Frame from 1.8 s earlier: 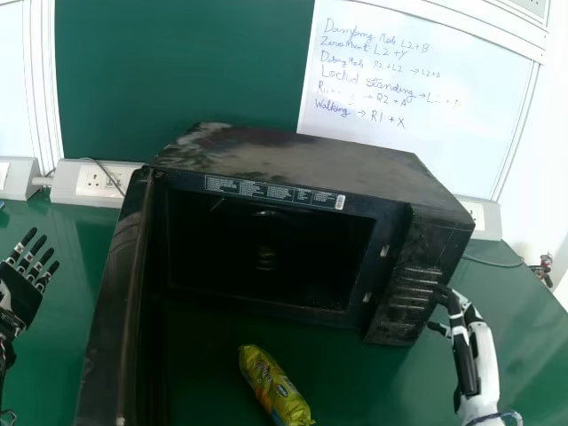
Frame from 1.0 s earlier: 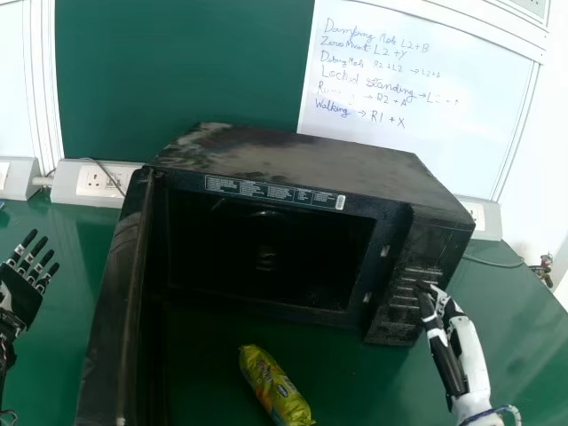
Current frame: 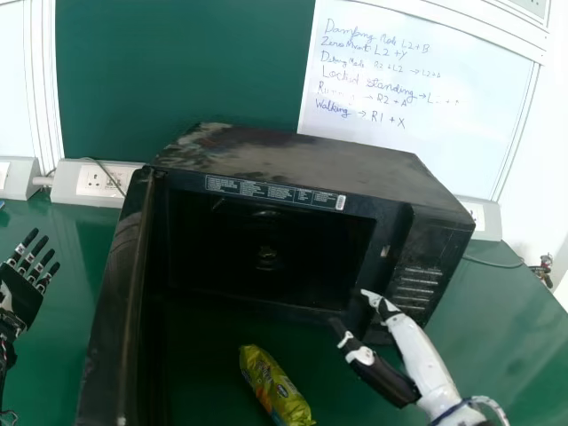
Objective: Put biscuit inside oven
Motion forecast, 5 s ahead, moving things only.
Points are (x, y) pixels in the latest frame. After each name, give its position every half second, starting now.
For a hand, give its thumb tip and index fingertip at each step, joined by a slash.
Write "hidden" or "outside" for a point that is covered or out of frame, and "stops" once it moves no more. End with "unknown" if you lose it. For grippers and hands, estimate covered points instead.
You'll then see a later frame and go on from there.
right robot hand: (333, 320)/(354, 292) (292, 340)/(320, 302) (251, 359)/(286, 312) (240, 379)/(281, 326) (239, 397)/(284, 340) (242, 406)/(291, 350) (237, 418)/(285, 361) (240, 424)/(287, 375) (247, 424)/(295, 380) (247, 418)/(294, 368) (248, 417)/(290, 367)

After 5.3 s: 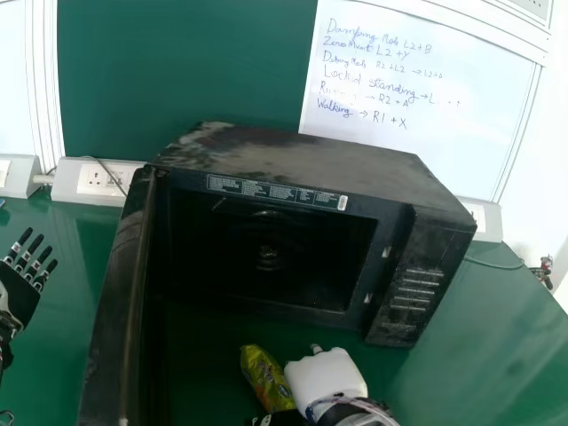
yellow-green biscuit packet: (275, 389) (275, 389) (272, 389) (270, 389) (270, 389) (268, 389) (266, 388) (265, 385) (271, 377) (277, 368) (283, 352)
right robot hand: (248, 422)/(286, 375) (248, 420)/(287, 377) (248, 418)/(285, 379) (247, 416)/(284, 379) (248, 406)/(284, 378) (253, 392)/(285, 380) (250, 391)/(283, 378) (249, 389)/(282, 375) (255, 379)/(288, 365) (261, 369)/(295, 355) (268, 351)/(302, 338)

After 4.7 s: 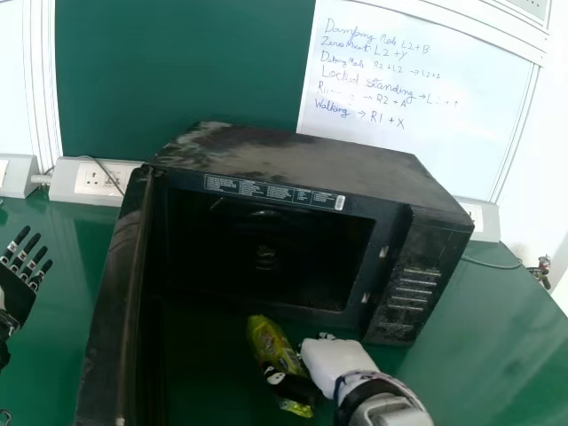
yellow-green biscuit packet: (280, 366) (285, 343) (289, 318) (284, 297) (277, 279) (269, 272) (267, 264) (263, 264) (256, 282) (249, 308) (249, 308)
right robot hand: (264, 365)/(298, 351) (271, 343)/(304, 329) (276, 316)/(310, 303) (270, 294)/(304, 282) (263, 276)/(297, 265) (255, 268)/(288, 258) (252, 259)/(284, 252) (255, 247)/(283, 239) (254, 236)/(280, 228) (252, 227)/(276, 221) (256, 220)/(280, 214)

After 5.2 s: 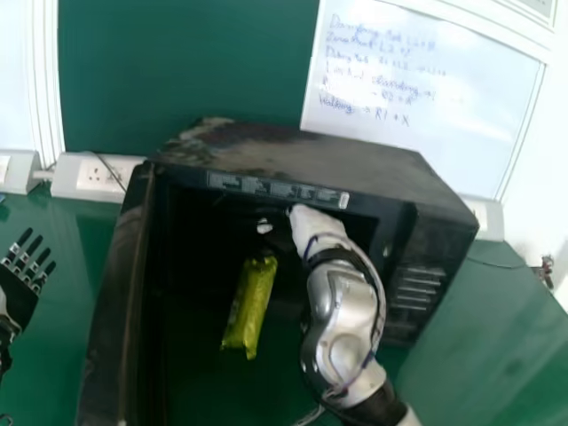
right robot hand: (259, 218)/(286, 211) (260, 229)/(287, 221) (235, 271)/(267, 258) (221, 288)/(254, 273) (213, 298)/(246, 281) (203, 307)/(237, 290) (196, 309)/(229, 293) (187, 316)/(218, 300) (188, 329)/(214, 318) (189, 333)/(212, 325) (188, 332)/(209, 324)

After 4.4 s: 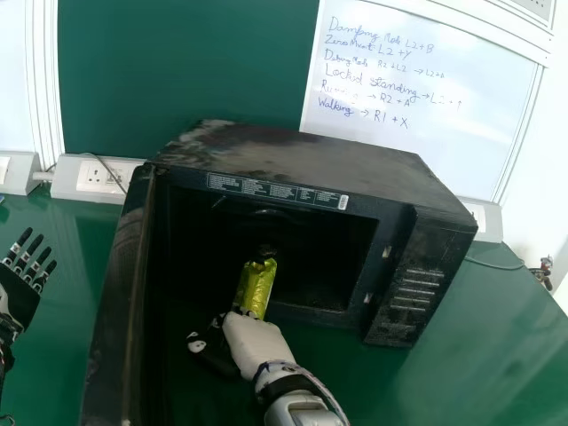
right robot hand: (189, 334)/(212, 325) (188, 333)/(209, 324) (187, 332)/(207, 324) (192, 323)/(212, 315) (209, 295)/(235, 285) (216, 275)/(246, 261) (207, 265)/(239, 249) (198, 258)/(231, 247) (199, 280)/(225, 287) (213, 345)/(234, 339) (220, 372)/(239, 365)

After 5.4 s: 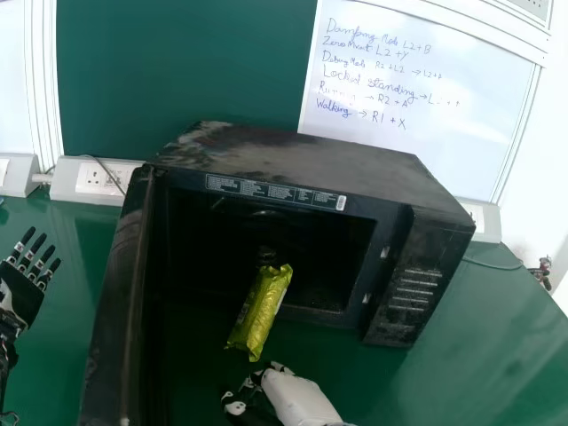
right robot hand: (225, 393)/(242, 386) (235, 391)/(251, 384) (218, 372)/(236, 363) (204, 355)/(221, 348) (209, 335)/(227, 324) (213, 328)/(226, 314) (219, 306)/(229, 292) (230, 323)/(231, 278) (239, 337)/(237, 284) (249, 331)/(247, 289) (259, 332)/(252, 291)

